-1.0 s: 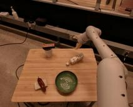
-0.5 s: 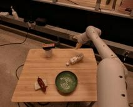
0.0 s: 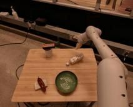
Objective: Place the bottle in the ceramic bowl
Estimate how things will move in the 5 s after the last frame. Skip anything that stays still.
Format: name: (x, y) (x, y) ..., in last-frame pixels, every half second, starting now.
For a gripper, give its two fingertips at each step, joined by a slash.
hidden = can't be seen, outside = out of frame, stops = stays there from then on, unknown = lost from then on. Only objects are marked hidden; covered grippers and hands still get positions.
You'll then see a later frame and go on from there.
robot's right gripper: (75, 50)/(74, 39) (75, 50)/(74, 39) (75, 50)/(74, 39) (75, 50)/(74, 39) (78, 52)/(75, 42) (80, 54)/(76, 44) (79, 58)/(74, 49) (79, 58)/(74, 49) (79, 61)/(74, 52) (79, 63)/(73, 55) (78, 64)/(73, 57)

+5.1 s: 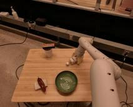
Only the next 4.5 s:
clear plastic bottle: (75, 59) (75, 59) (75, 58) (76, 55) (69, 58) (66, 61) (62, 68) (61, 75) (61, 79) (63, 81)
robot's right gripper: (77, 64)/(73, 58) (75, 61)/(74, 60) (75, 60)/(74, 59) (76, 57)/(76, 57) (69, 61)/(68, 61) (66, 63)/(65, 62) (63, 69)/(62, 69) (63, 77)/(60, 75) (65, 82)/(56, 77) (70, 87)/(60, 78)

